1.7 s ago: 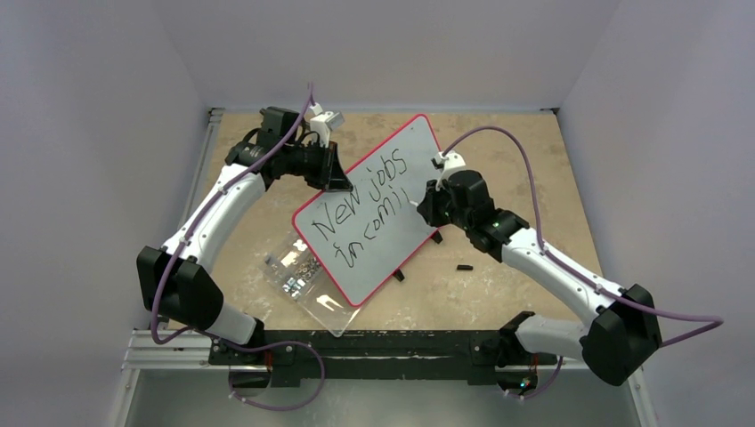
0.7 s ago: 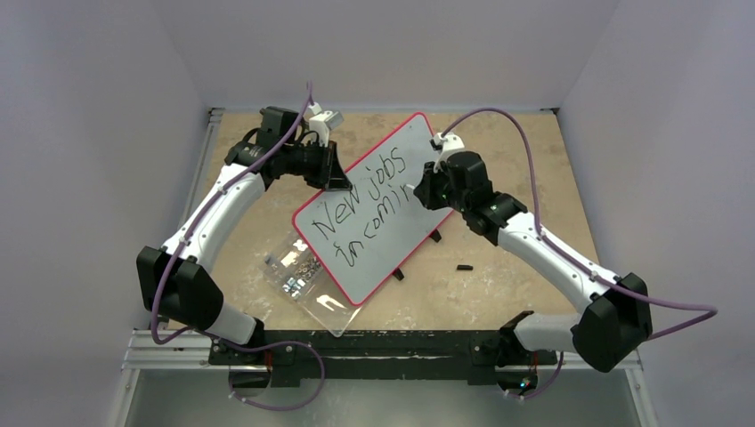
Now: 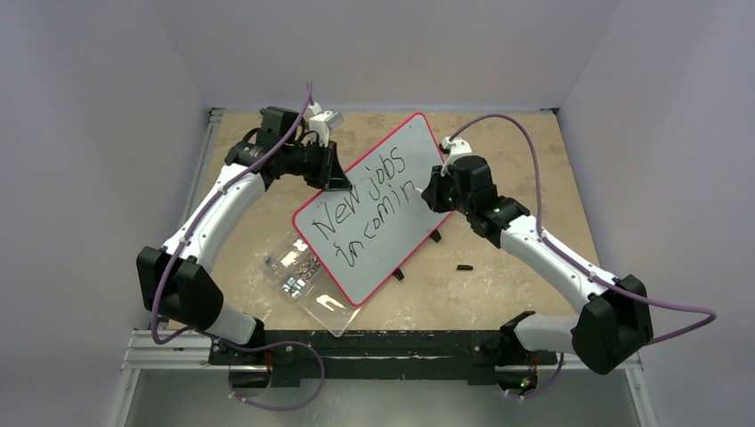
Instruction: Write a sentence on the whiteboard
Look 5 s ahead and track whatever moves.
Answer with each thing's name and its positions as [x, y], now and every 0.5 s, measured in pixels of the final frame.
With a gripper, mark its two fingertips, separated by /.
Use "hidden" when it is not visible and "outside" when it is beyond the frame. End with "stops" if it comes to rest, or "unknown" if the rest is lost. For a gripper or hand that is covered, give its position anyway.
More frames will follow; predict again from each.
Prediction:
white marker pen: [428, 195] [434, 188] [439, 183] [440, 178] [434, 175] [431, 176] [431, 176] [432, 176] [433, 177] [438, 194] [441, 208]
robot's right gripper: [424, 194]/[424, 194] [426, 196]/[427, 196] [436, 179]/[437, 179] [437, 176]/[438, 176] [431, 172]/[432, 172] [427, 176]/[428, 176] [428, 185]/[429, 184] [429, 172]/[430, 172] [429, 174]/[430, 174] [434, 192]/[435, 192] [436, 206]/[437, 206]

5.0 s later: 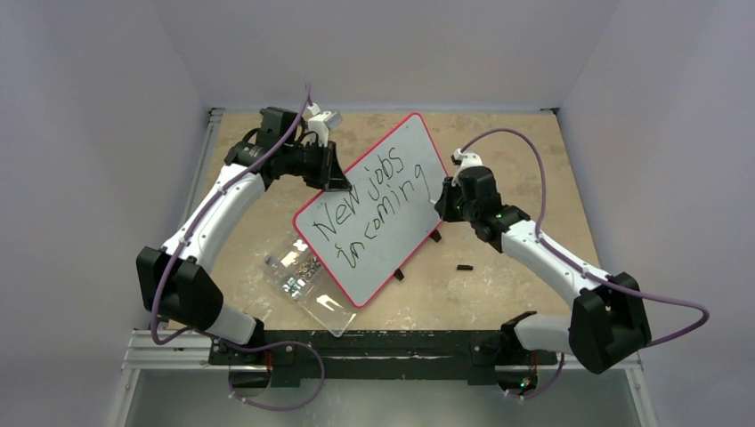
white marker pen: [441, 208] [434, 208] [430, 208] [437, 210] [445, 212] [444, 216] [444, 219] [455, 211] [461, 208] stops
robot's right gripper: [436, 206]/[437, 206] [429, 211]/[430, 210] [425, 202]/[426, 202] [438, 195]/[439, 195] [443, 210]/[444, 210] [439, 214]/[440, 214] [439, 216]/[440, 217] [450, 207]/[451, 207] [456, 206]/[457, 206] stops

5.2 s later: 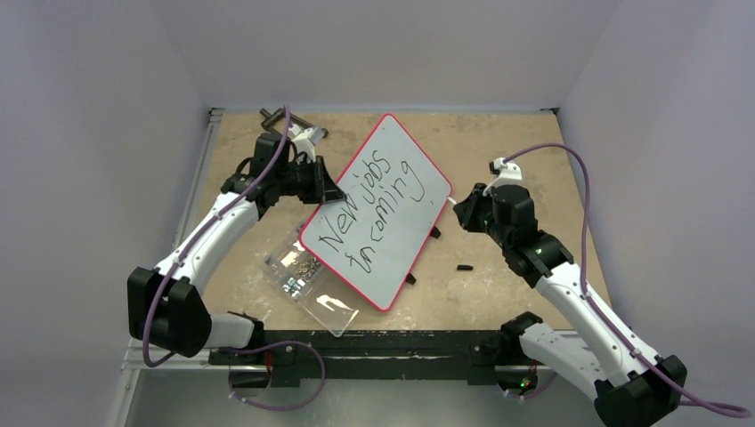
white marker pen: [461, 208] [460, 209] [459, 209] [459, 209] [458, 210] [458, 210] [464, 195] [482, 153] [499, 125] [517, 124] [524, 125]
robot's left gripper: [343, 199]/[344, 199] [338, 201]/[340, 201] [331, 205]/[336, 205] [322, 207]/[330, 208] [319, 208]/[329, 209] [321, 207]/[335, 211] [308, 186]/[329, 194] [373, 208]/[386, 224] [431, 242]/[437, 258] [458, 256]/[461, 268] [462, 263]/[464, 273]
robot's right gripper: [457, 206]/[458, 206] [455, 206]/[456, 206] [455, 207]/[456, 207] [454, 207]/[455, 207] [454, 208]/[455, 208] [453, 208]/[454, 208] [458, 200]/[459, 200] [475, 143]/[477, 143] [496, 123]/[497, 123] [519, 120]/[520, 120] [519, 123]/[520, 123]

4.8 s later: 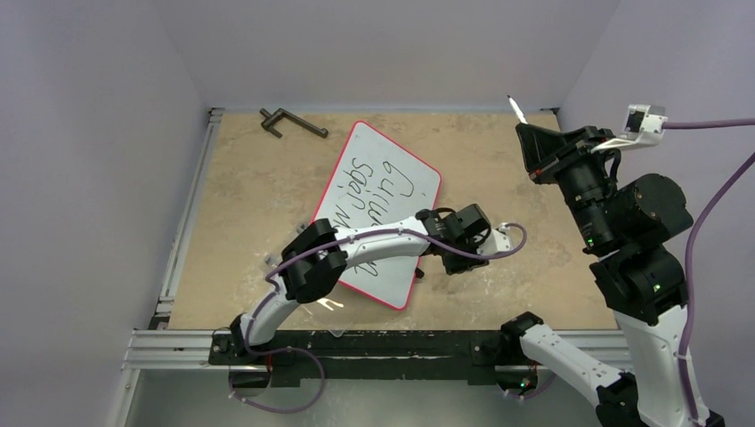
white marker pen: [525, 124] [522, 126] [520, 127] [516, 127] [515, 127] [515, 129] [517, 133] [516, 135] [509, 137] [483, 149] [445, 175]
black marker cap: hidden hidden [480, 274] [482, 276] hidden hidden hidden hidden [456, 261] [424, 224] [378, 215]
robot's left gripper: [460, 261]/[462, 271] [461, 266]/[463, 275] [464, 271]/[464, 273] [465, 266]/[466, 282] [473, 270]/[472, 286] [479, 269]/[476, 285] [484, 270]/[482, 281] [482, 279]/[482, 281] [459, 262]/[459, 264] [427, 224]/[428, 226] [372, 219]/[372, 221]
robot's right gripper: [520, 123]/[521, 123] [516, 124]/[517, 124] [515, 126]/[516, 126] [511, 125]/[512, 126] [509, 126]/[510, 126] [511, 129]/[512, 129] [513, 132]/[514, 132] [510, 135]/[511, 135] [510, 135]/[511, 135] [477, 146]/[478, 146] [441, 173]/[442, 173]

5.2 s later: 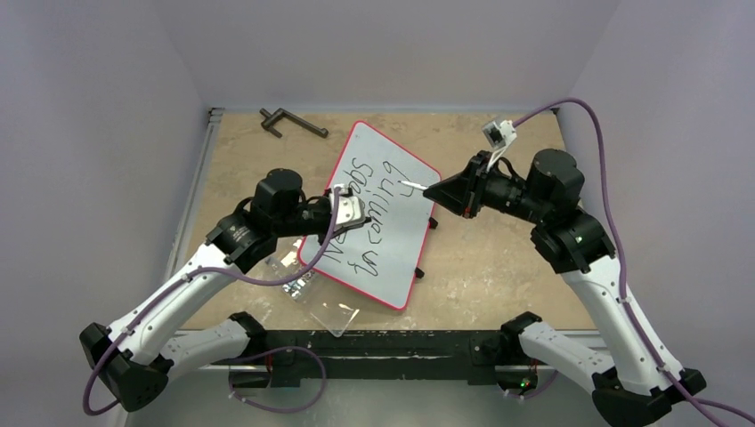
white marker pen: [429, 190] [421, 213] [415, 224] [411, 226] [407, 228] [404, 231] [398, 233] [395, 236] [394, 239] [404, 231] [436, 196]
black marker cap: [365, 219] [367, 223] [370, 224] [373, 224] [373, 226] [371, 229] [367, 233] [364, 237] [360, 246] [465, 324] hidden
robot's left gripper: [363, 220]/[363, 223] [364, 223]/[364, 226] [367, 225]/[368, 228] [371, 223]/[371, 225] [372, 224]/[372, 227] [370, 229]/[370, 231] [367, 236]/[367, 238] [366, 236]/[366, 239] [369, 238]/[369, 239] [373, 239]/[373, 239] [386, 242]/[385, 263]
robot's right gripper: [426, 191]/[427, 190] [416, 220]/[416, 220] [413, 224]/[414, 223] [409, 226]/[409, 226] [407, 228]/[408, 227] [403, 231]/[403, 231] [395, 237]/[395, 236] [395, 237]/[395, 236] [394, 240]/[395, 239] [402, 232]/[402, 231] [434, 198]/[435, 198]

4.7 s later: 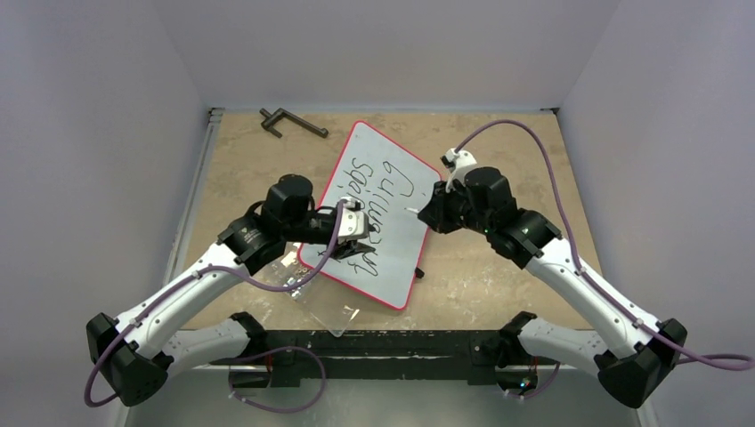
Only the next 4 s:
white marker pen: [423, 215] [446, 180] [469, 150] [493, 123] [485, 168] [469, 222] [452, 242] [438, 255] [429, 266]
robot's left gripper: [375, 233]/[376, 248] [401, 256]/[399, 278] [457, 313]/[464, 334] [477, 330]/[492, 345] [457, 329]/[471, 344] [420, 265]/[436, 279] [389, 241]/[406, 253] [372, 226]/[390, 238] [327, 200]/[361, 223]
robot's right gripper: [420, 215]/[421, 215] [441, 177]/[442, 177] [471, 147]/[472, 147] [491, 120]/[492, 121] [481, 160]/[482, 161] [467, 229]/[468, 230] [445, 241]/[446, 242] [434, 239]/[457, 249] [438, 210]/[465, 217]

